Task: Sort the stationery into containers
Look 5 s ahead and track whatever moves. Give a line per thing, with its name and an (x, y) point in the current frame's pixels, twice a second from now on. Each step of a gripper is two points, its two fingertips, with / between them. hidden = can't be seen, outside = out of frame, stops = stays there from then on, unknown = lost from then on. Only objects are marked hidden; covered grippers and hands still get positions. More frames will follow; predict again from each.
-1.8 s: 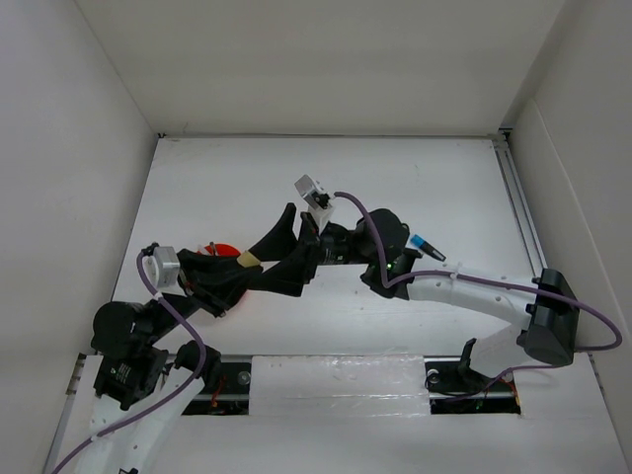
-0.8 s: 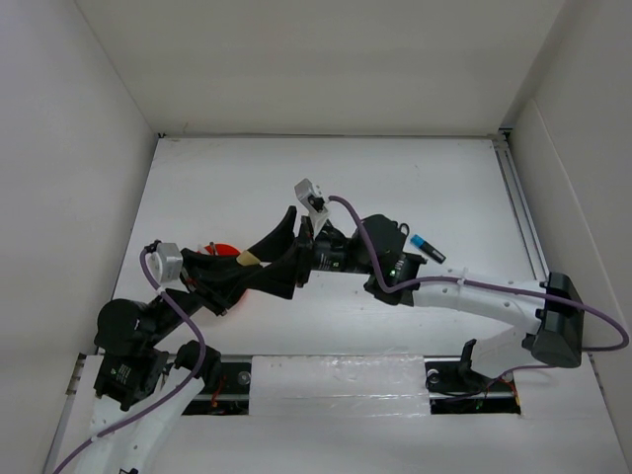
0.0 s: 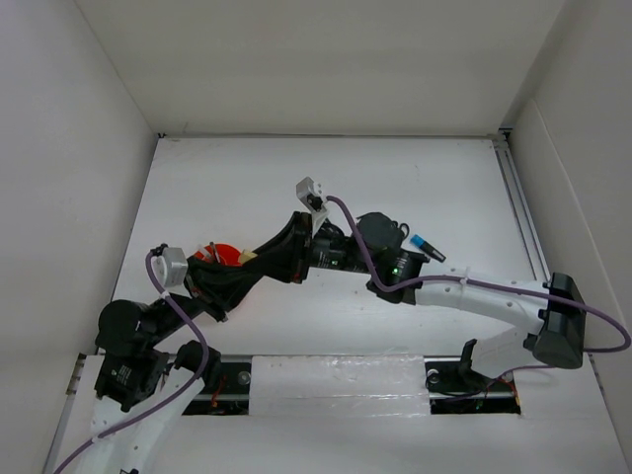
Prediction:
beige eraser: (247, 258) (267, 263) (284, 269) (285, 276) (285, 282) (282, 280) (277, 273) (278, 270) (250, 240) hidden hidden
robot's left gripper: (262, 267)/(263, 268) (263, 268)/(264, 270) (243, 250)/(267, 286) (261, 255)/(273, 282) (271, 257)/(279, 283) (275, 263)/(278, 277) (276, 267)/(277, 270) (275, 262)/(276, 265) (249, 229)/(251, 231) (196, 237)/(198, 236) (177, 256)/(178, 254)
robot's right gripper: (243, 263)/(244, 259) (248, 263)/(249, 259) (281, 282)/(282, 278) (284, 288)/(283, 283) (280, 290)/(278, 285) (274, 288)/(273, 284) (269, 282)/(268, 277) (271, 296)/(261, 263) (273, 278)/(281, 252) (315, 252)/(335, 235) (332, 251)/(352, 235)

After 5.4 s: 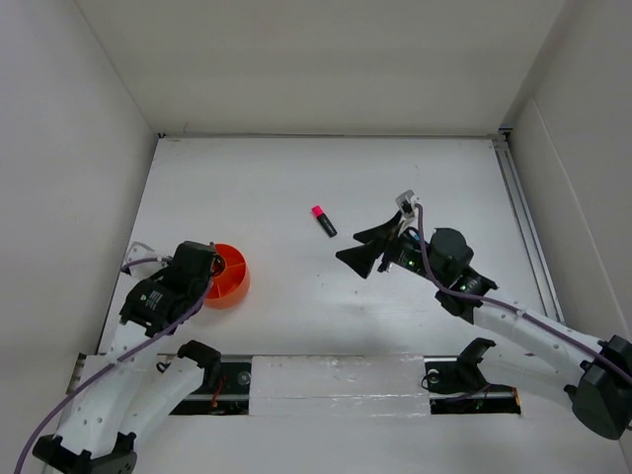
robot's left gripper: (197, 278)/(198, 276) (203, 283)/(204, 281) (198, 281)/(199, 279) (195, 280)/(196, 277) (194, 283)/(194, 281) (190, 290)/(195, 275) (186, 298)/(196, 260) (169, 266)/(199, 236) (193, 248)/(228, 233) (210, 244)/(241, 236) (213, 240)/(245, 231)
robot's right gripper: (336, 252)/(353, 236) (338, 258)/(351, 241) (340, 259)/(351, 241) (342, 261)/(352, 242) (343, 261)/(353, 243) (344, 262)/(353, 243) (337, 255)/(351, 241) (336, 227)/(361, 221) (323, 219)/(351, 214) (319, 226)/(346, 219) (327, 227)/(329, 226)

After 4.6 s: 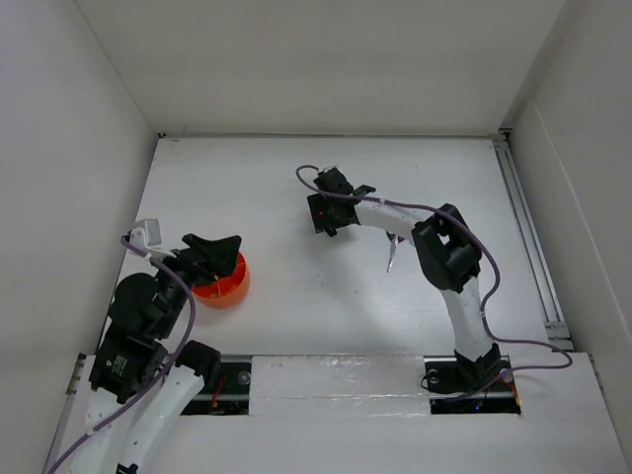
pink-capped black highlighter: (324, 221) (327, 233) (302, 242) (278, 246) (273, 245) (269, 245) (266, 244) (250, 240) (239, 237) hidden hidden
robot's left gripper: (208, 243)/(239, 236) (213, 240)/(245, 231) (247, 240)/(278, 237) (249, 240)/(280, 237) (248, 238)/(275, 236) (262, 236)/(268, 235) (266, 231)/(269, 231) (234, 221)/(237, 219) (216, 220)/(219, 218) (206, 226)/(209, 223) (208, 235)/(211, 232)
robot's right gripper: (321, 228)/(346, 221) (325, 228)/(331, 226) (291, 253)/(298, 249) (271, 266)/(279, 262) (274, 260)/(282, 255) (266, 259)/(273, 255) (265, 261)/(272, 256) (270, 274)/(300, 257) (291, 283)/(319, 268) (299, 287)/(326, 271) (301, 286)/(328, 271)

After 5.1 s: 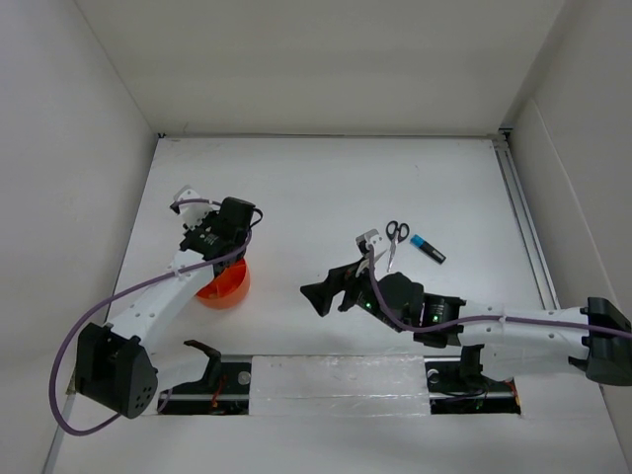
blue-capped black highlighter: (428, 248) (428, 248) (428, 248) (428, 248) (428, 248) (428, 248) (428, 248) (428, 248) (428, 248) (428, 247) (410, 241)
robot's left gripper: (208, 235)/(211, 232) (210, 235)/(213, 232) (211, 235)/(214, 232) (211, 241)/(218, 235) (210, 241)/(234, 221) (213, 217)/(249, 198) (218, 230)/(256, 222) (219, 230)/(257, 224) (219, 230)/(258, 224) (219, 230)/(257, 224) (230, 229)/(267, 227)
robot's right gripper: (301, 286)/(328, 271) (301, 286)/(328, 271) (302, 287)/(329, 271) (302, 287)/(329, 272) (310, 278)/(339, 267) (395, 227)/(423, 239) (419, 232)/(447, 246) (413, 245)/(443, 255) (411, 249)/(438, 255) (423, 253)/(432, 255) (413, 239)/(422, 241)

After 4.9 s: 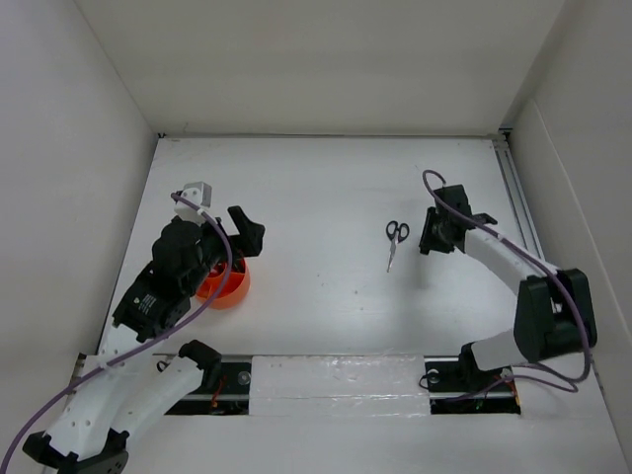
blue-capped black highlighter: (427, 241) (327, 244) (294, 243) (280, 248) (259, 242) hidden hidden hidden hidden hidden hidden
robot's left gripper: (225, 230)/(263, 226) (265, 225)/(296, 227) (275, 228)/(300, 229) (287, 229)/(290, 229) (258, 221)/(262, 220) (222, 219)/(226, 217) (216, 219)/(220, 216) (217, 229)/(220, 227) (217, 228)/(220, 226) (224, 228)/(228, 226) (225, 227)/(229, 225)
robot's right gripper: (420, 245)/(429, 247) (325, 257)/(332, 255) (291, 258)/(298, 254) (277, 265)/(284, 260) (279, 267)/(308, 251) (310, 271)/(338, 256) (316, 282)/(342, 265) (319, 283)/(344, 266) (320, 286)/(345, 268) stops

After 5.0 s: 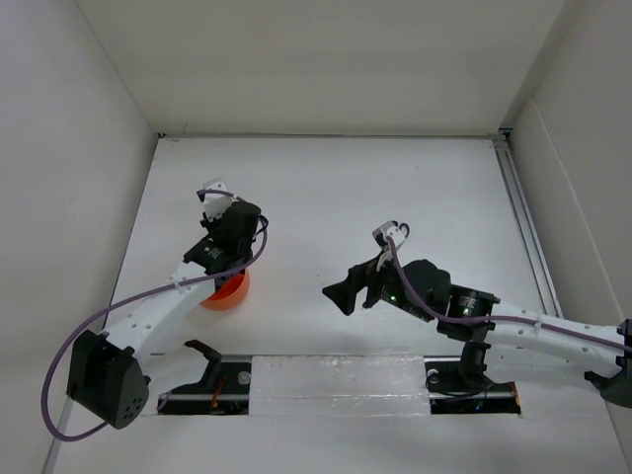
black-handled scissors: (395, 244) (395, 244) (395, 244) (395, 244) (395, 244) (395, 244) (395, 244) (395, 244) (396, 243) (383, 247) (344, 259)
robot's left gripper: (225, 227)/(229, 225) (225, 229)/(229, 227) (221, 232)/(225, 230) (219, 233)/(225, 230) (211, 233)/(228, 224) (206, 212)/(240, 189) (197, 213)/(232, 199) (213, 231)/(249, 223) (215, 231)/(252, 224) (216, 231)/(253, 224) (282, 233)/(311, 235)
robot's right gripper: (323, 288)/(348, 270) (324, 288)/(348, 270) (324, 289)/(348, 271) (324, 289)/(348, 271) (326, 282)/(352, 267) (354, 258)/(387, 264) (417, 209)/(443, 223) (410, 227)/(433, 234) (411, 230)/(423, 233) (413, 232)/(413, 232) (356, 232)/(356, 232)

